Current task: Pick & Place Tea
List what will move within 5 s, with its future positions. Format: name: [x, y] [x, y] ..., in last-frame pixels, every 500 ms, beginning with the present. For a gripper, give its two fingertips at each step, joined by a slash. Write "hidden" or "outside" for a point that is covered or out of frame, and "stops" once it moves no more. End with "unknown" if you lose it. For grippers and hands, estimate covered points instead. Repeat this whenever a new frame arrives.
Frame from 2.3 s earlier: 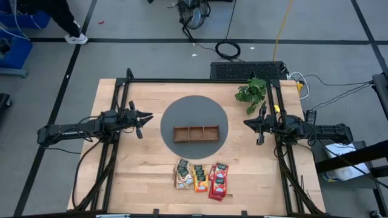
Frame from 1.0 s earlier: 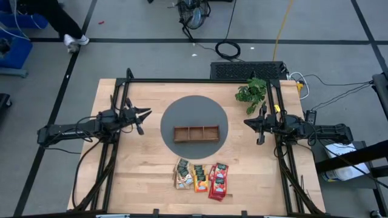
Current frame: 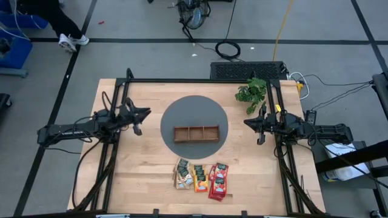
red tea bag: [221, 172] [221, 172] [221, 172] [221, 172] [221, 172] [221, 172] [221, 172] [221, 172] [221, 172] [219, 169] [214, 156]
robot's left gripper: [152, 110]/[153, 112] [153, 116]/[153, 116] [186, 130]/[186, 131] [196, 149]/[196, 150] [196, 157]/[195, 158] stops
robot's right gripper: [243, 122]/[243, 122] [242, 123]/[242, 123] [242, 123]/[242, 123] [238, 146]/[238, 146] [228, 164]/[227, 160] [223, 164]/[222, 155] [219, 165]/[216, 158] [217, 167]/[214, 160] [218, 170]/[215, 163] [217, 166]/[216, 165] [216, 161]/[216, 161]

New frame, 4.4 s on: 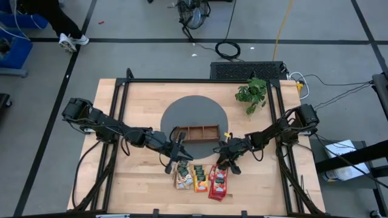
red tea bag: [221, 171] [215, 159] [209, 146] [205, 137] [202, 134] [201, 131] hidden [210, 131] [209, 131] hidden [211, 129]
robot's left gripper: [194, 159]/[194, 160] [194, 159]/[194, 160] [194, 159]/[194, 160] [186, 158]/[185, 160] [184, 163]/[183, 164] stops
robot's right gripper: [217, 167]/[216, 165] [216, 162]/[216, 162] [217, 152]/[217, 152] [209, 129]/[209, 129] [205, 127]/[205, 127] [203, 128]/[203, 128] [205, 126]/[205, 126] [208, 123]/[208, 123] [204, 124]/[204, 124] [205, 125]/[205, 123] [214, 124]/[214, 120]

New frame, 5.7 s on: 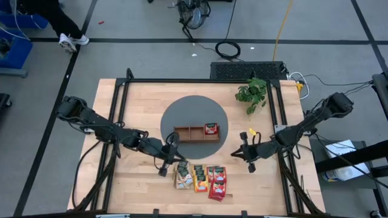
yellow tea bag: [201, 183] [201, 183] [201, 183] [201, 183] [201, 183] [202, 183] [203, 181] [205, 179] [205, 179] [206, 177] [208, 173]
robot's left gripper: [188, 158]/[188, 160] [192, 160]/[192, 161] [197, 170]/[196, 171] [200, 183]/[200, 183] [199, 187]/[199, 188] [199, 184]/[199, 185] [200, 180]/[200, 181] stops
robot's right gripper: [230, 155]/[230, 155] [230, 152]/[230, 152] [226, 162]/[226, 162] [214, 175]/[214, 175] [208, 177]/[207, 174] [210, 179]/[209, 174] [210, 179]/[210, 175] [210, 180]/[209, 176] [211, 183]/[209, 179] [210, 177]/[209, 173] [208, 175]/[208, 175]

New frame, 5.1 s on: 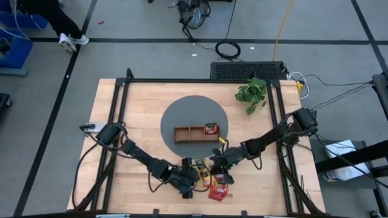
yellow tea bag: [208, 173] [208, 165] [208, 157] [208, 149] [204, 142] [201, 135] [198, 130] stops
yellow tea bag: [206, 178] [209, 179] [212, 179] stops
robot's left gripper: [200, 178]/[200, 179] [203, 174]/[203, 175] [202, 168]/[202, 169] [181, 172]/[181, 174] [180, 172]/[181, 173] [182, 170]/[182, 171] [181, 170]/[182, 171] [181, 170]/[182, 171] [181, 170]/[182, 171] [181, 170]/[182, 171] [183, 166]/[184, 168]
robot's right gripper: [208, 174]/[208, 174] [214, 169]/[214, 169] [211, 163]/[211, 163] [203, 144]/[203, 144] [200, 128]/[200, 128] [200, 125]/[200, 125] [199, 126]/[199, 126] [200, 127]/[200, 127] [199, 127]/[200, 124] [205, 126]/[205, 122] [206, 137]/[206, 137]

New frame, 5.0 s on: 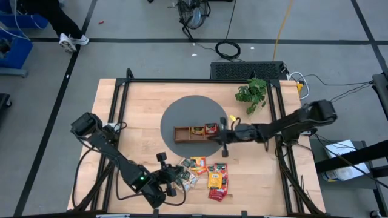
robot's left gripper: [183, 166]/[184, 168] [183, 166]/[183, 167] [183, 168]/[183, 169] [187, 182]/[187, 183] [184, 186]/[184, 187] [183, 188]/[183, 190] [183, 188]/[183, 189] [183, 189]/[183, 190] [191, 195]/[191, 197] [192, 186]/[192, 187] [191, 181]/[191, 182]
robot's right gripper: [206, 137]/[206, 137] [195, 133]/[195, 133] [195, 140]/[195, 140] [199, 169]/[199, 168] [189, 175]/[187, 169] [190, 172]/[187, 167] [188, 173]/[186, 167] [189, 175]/[186, 169] [192, 180]/[189, 175] [195, 179]/[192, 174] [195, 178]/[193, 173]

